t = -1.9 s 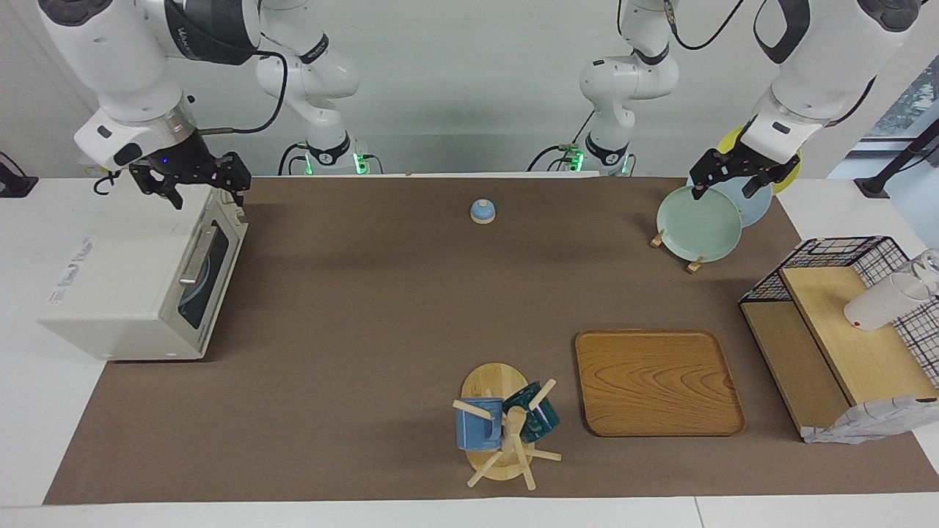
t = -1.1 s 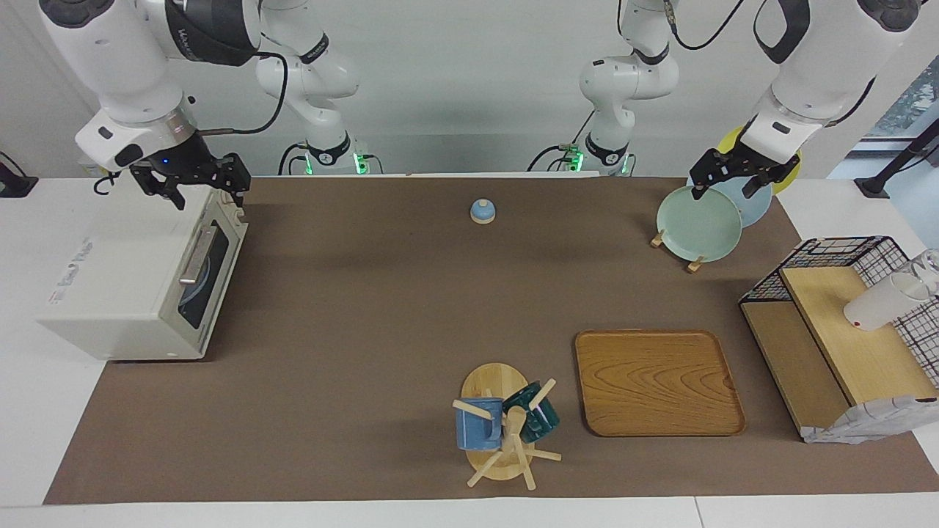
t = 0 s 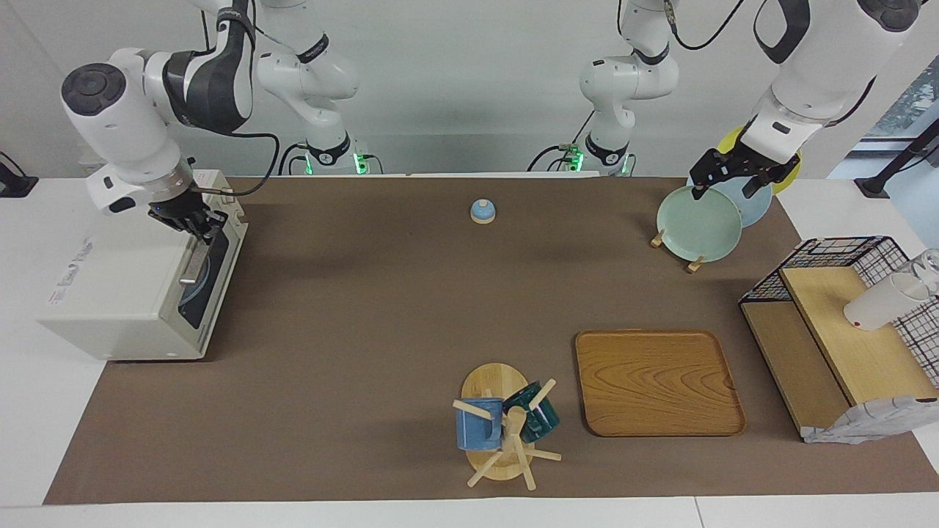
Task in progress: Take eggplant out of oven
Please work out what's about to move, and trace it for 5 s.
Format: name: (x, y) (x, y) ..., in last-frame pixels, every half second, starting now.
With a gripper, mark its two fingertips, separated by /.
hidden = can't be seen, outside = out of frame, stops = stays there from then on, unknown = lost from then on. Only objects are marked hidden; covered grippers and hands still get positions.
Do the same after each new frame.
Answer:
toaster oven door: (210, 277) (210, 277) (211, 277) (242, 287) (254, 294) stops
light blue plate: (208, 282) (208, 282) (208, 282) (208, 282) (208, 282) (208, 282) (209, 282) (216, 280) (266, 271) (345, 262) (439, 271)
dark purple eggplant: hidden hidden hidden (201, 280) (201, 280) (201, 280) (202, 280) (210, 279) (261, 271) (339, 262) (433, 271)
robot's right gripper: (207, 241)/(207, 241) (200, 249)/(200, 249) (205, 251)/(206, 251) (278, 289)/(278, 289) (294, 308)/(295, 308) (267, 289)/(289, 291) (243, 278)/(274, 281) (252, 284)/(260, 285) (288, 272)/(289, 272) (383, 255)/(384, 255) (482, 271)/(483, 271)

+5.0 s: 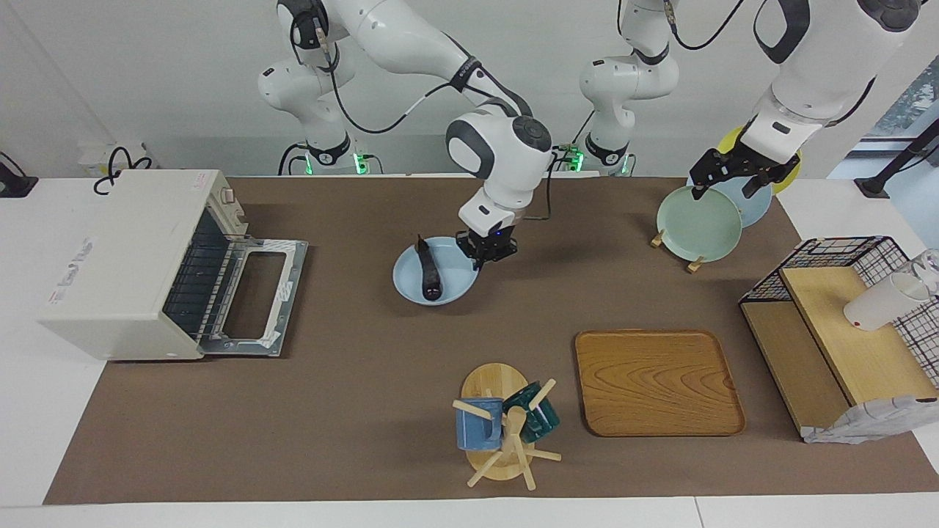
toaster oven door: (257, 296) (257, 296) (257, 296) (257, 296) (257, 296) (257, 296) (257, 296) (255, 295) (225, 283) (210, 277) (210, 277)
light blue plate: (436, 270) (474, 279) (482, 283) stops
dark purple eggplant: (430, 270) (461, 279) (469, 281) (471, 282) (471, 282) (471, 282) (471, 282) (472, 282) (477, 281) (493, 280) (572, 294)
robot's left gripper: (699, 195)/(746, 193) (699, 195)/(746, 193) (698, 195)/(745, 193) (688, 195)/(736, 194) (610, 216)/(657, 221) (503, 272)/(545, 276) (475, 293)/(514, 297) (465, 293)/(502, 299) (469, 295)/(496, 299) (480, 299)/(496, 301) (571, 308)/(590, 308)
robot's right gripper: (476, 269)/(477, 269) (513, 275)/(514, 275) (514, 275)/(533, 276) (484, 273)/(486, 273) (372, 281)/(372, 281) (306, 304)/(306, 305) (300, 308)/(300, 308) (294, 305)/(294, 306) (252, 277)/(252, 277) (191, 241)/(192, 241) (220, 206)/(221, 206)

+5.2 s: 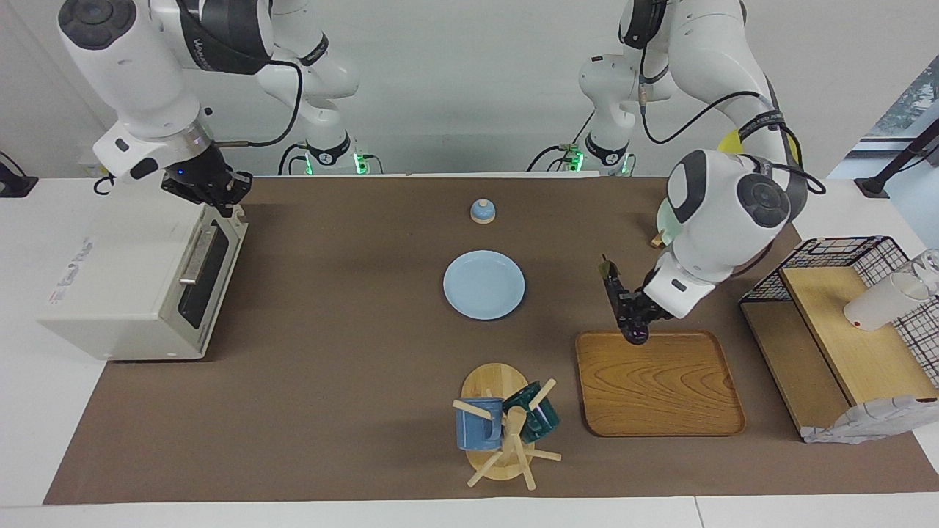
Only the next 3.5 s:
dark purple eggplant: (621, 304) (653, 347) (651, 369) stops
robot's left gripper: (621, 323)/(639, 323) (657, 372)/(675, 373) (650, 387)/(668, 389) (646, 371)/(684, 374) (696, 300)/(743, 296) (699, 201)/(747, 197) (677, 197)/(721, 193) (684, 190)/(729, 185)
robot's right gripper: (227, 213)/(228, 213) (224, 213)/(246, 213) (202, 198)/(256, 200) (198, 199)/(251, 201) (188, 198)/(241, 201) stops

